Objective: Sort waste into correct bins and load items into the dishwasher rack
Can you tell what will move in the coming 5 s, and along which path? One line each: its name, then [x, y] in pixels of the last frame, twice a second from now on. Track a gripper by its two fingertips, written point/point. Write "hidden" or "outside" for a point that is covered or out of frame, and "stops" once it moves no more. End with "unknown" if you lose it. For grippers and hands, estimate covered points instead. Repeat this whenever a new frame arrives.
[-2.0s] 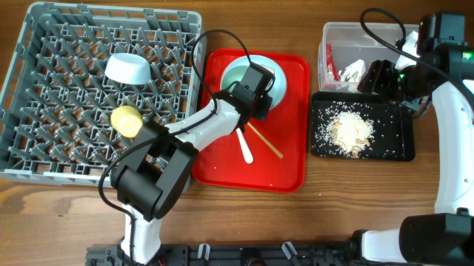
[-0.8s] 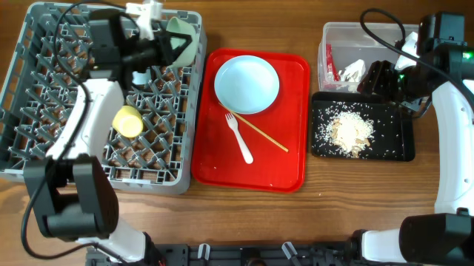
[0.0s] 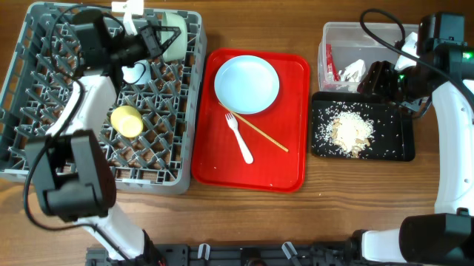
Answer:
pale green bowl: [174, 37] [169, 40] [156, 47] [151, 52] stops
robot's left gripper: [180, 31]/[180, 31] [171, 32]/[171, 32] [144, 39]/[151, 33] [113, 34]/[123, 24] [165, 64]/[193, 54] [208, 115]/[243, 110] [213, 138]/[243, 132] [217, 131]/[233, 127] [225, 126]/[235, 123] [228, 126]/[232, 125] [231, 125]/[232, 125]

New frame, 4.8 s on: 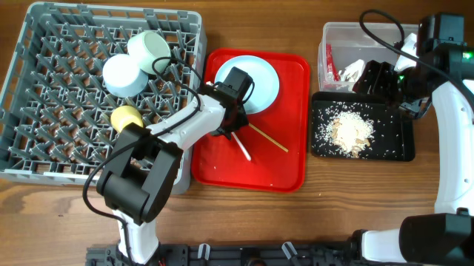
white plastic fork: [236, 138] [234, 140] [207, 128] [183, 117] stops
robot's left gripper: [231, 125]/[231, 125] [232, 125]/[232, 125] [215, 99]/[215, 99] [177, 86]/[180, 87] [180, 91]/[180, 91] [205, 102]/[205, 102] [203, 104]/[210, 100] [240, 114]/[250, 110] [257, 104]/[266, 99] [250, 128]/[263, 122] [247, 137]/[260, 132]

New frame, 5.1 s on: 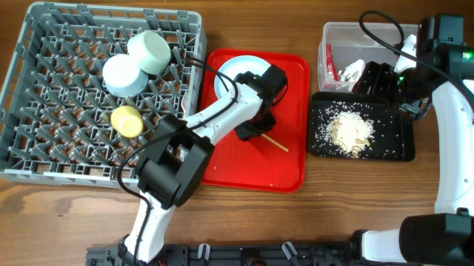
wooden chopstick: [253, 127] [253, 129] [247, 130] [235, 127] [220, 117] [193, 87] [177, 78] hidden hidden hidden hidden
light blue plate: [247, 84] [247, 84] [248, 84] [255, 82] [261, 81] [261, 81] [261, 81] [261, 81] [261, 81] [261, 81] [247, 93]
robot's left gripper: [248, 137]/[260, 132] [251, 136]/[264, 130] [252, 139]/[255, 138] [244, 141]/[244, 141] [224, 118]/[224, 118] [188, 86]/[188, 86] [177, 82]/[180, 82] [177, 78]/[195, 81] [252, 64]/[271, 77] [266, 99]/[278, 113] [261, 121]/[264, 123]

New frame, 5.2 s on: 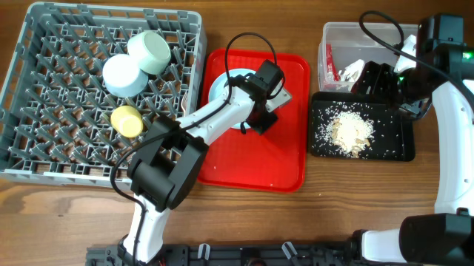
light blue plate: [241, 98] [241, 98] [243, 96] [244, 95] [244, 95] [243, 95] [241, 89] [239, 79] [222, 57] [201, 47] [188, 56]
robot's left gripper: [262, 121]/[264, 123] [264, 120]/[264, 120] [261, 90]/[261, 90] [240, 62]/[243, 64] [256, 90]/[284, 110] [255, 107]/[270, 120] [261, 112]/[261, 112] [262, 100]/[262, 100] [252, 67]/[252, 67] [213, 40]/[213, 40] [197, 44]/[197, 44]

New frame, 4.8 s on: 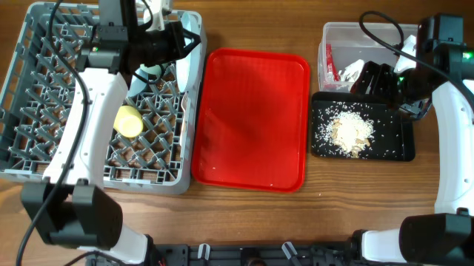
light blue plate: [188, 52] [188, 61] [188, 68] stops
robot's left gripper: [199, 40]/[199, 40] [175, 52]/[184, 48] [139, 59]/[170, 46] [129, 103]/[167, 93] [131, 117]/[168, 108] [128, 136]/[167, 130] stops
robot's right gripper: [352, 90]/[388, 106] [352, 90]/[388, 106] [349, 71]/[385, 84] [338, 65]/[376, 73] [340, 91]/[379, 97] [349, 119]/[391, 122] [344, 117]/[385, 121] [351, 105]/[394, 108] [350, 118]/[394, 116] [353, 127]/[398, 125] [340, 135]/[381, 134]

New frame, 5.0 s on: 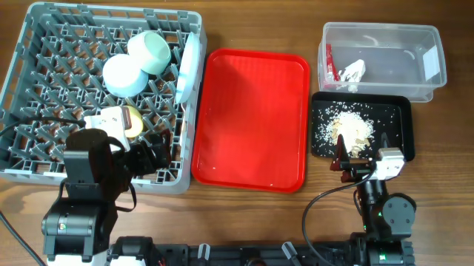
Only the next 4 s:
robot's left gripper: [128, 137]/[167, 132] [128, 137]/[167, 132] [128, 137]/[167, 132] [117, 137]/[156, 130] [115, 136]/[154, 135] [121, 139]/[158, 138] stops

